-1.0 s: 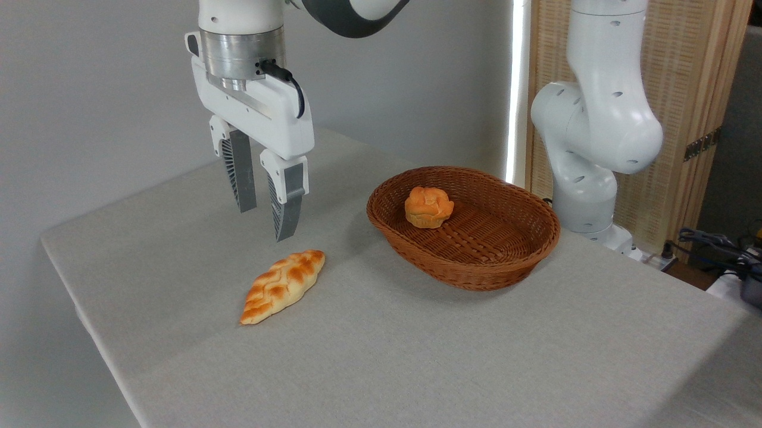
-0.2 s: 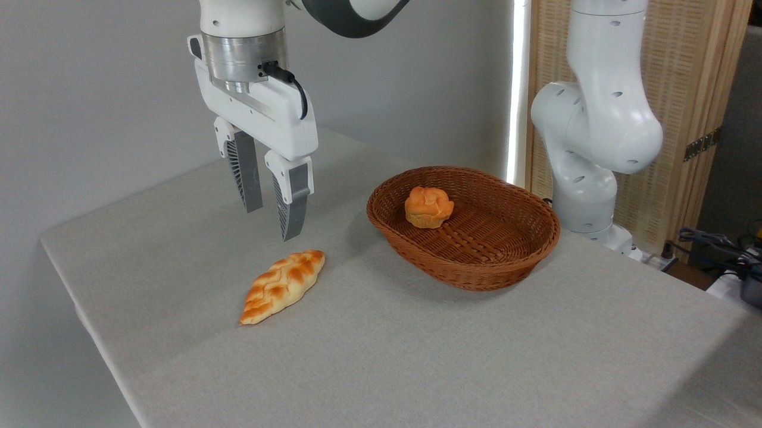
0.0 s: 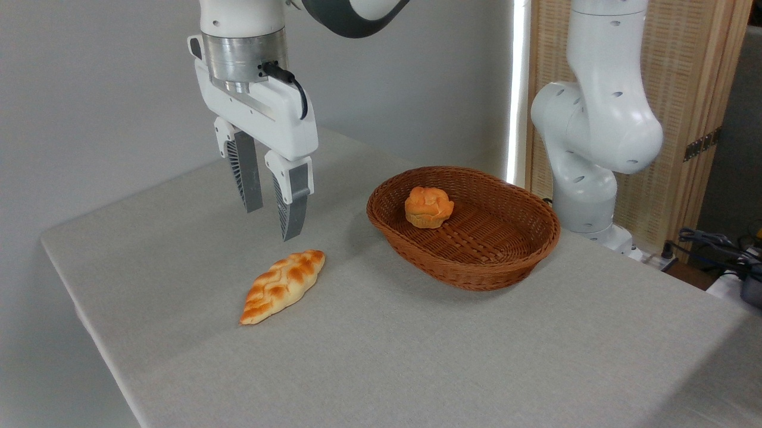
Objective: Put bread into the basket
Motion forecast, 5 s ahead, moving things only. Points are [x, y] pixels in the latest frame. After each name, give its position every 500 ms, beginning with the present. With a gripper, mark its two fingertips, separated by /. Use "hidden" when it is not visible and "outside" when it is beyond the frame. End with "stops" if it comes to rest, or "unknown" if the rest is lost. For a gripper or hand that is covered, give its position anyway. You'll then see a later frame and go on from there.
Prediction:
white robot gripper with gray fingers: [255, 210]/[290, 239] [255, 211]/[290, 239] [255, 212]/[290, 239] [255, 213]/[290, 241] [256, 214]/[290, 242] [262, 222]/[299, 246] [264, 247]/[305, 267] [262, 265]/[301, 284] [263, 265]/[301, 285] [268, 271]/[305, 292] [270, 272]/[303, 290]

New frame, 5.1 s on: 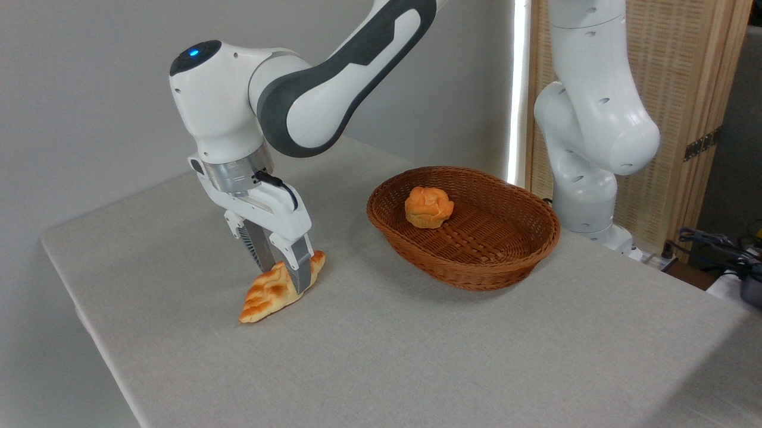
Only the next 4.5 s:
braided golden bread loaf: [282, 287] [281, 285] [263, 247] [330, 195] [423, 213] [438, 212] [441, 223] [444, 233] stops
white robot gripper with gray fingers: [270, 272]/[302, 290] [273, 273]/[298, 288] [258, 233]/[281, 246] [324, 183]/[345, 196] [416, 203]/[438, 218] [432, 203]/[452, 219] [389, 189]/[415, 212] [333, 181]/[365, 210] [278, 201]/[314, 229] [268, 210]/[306, 237]

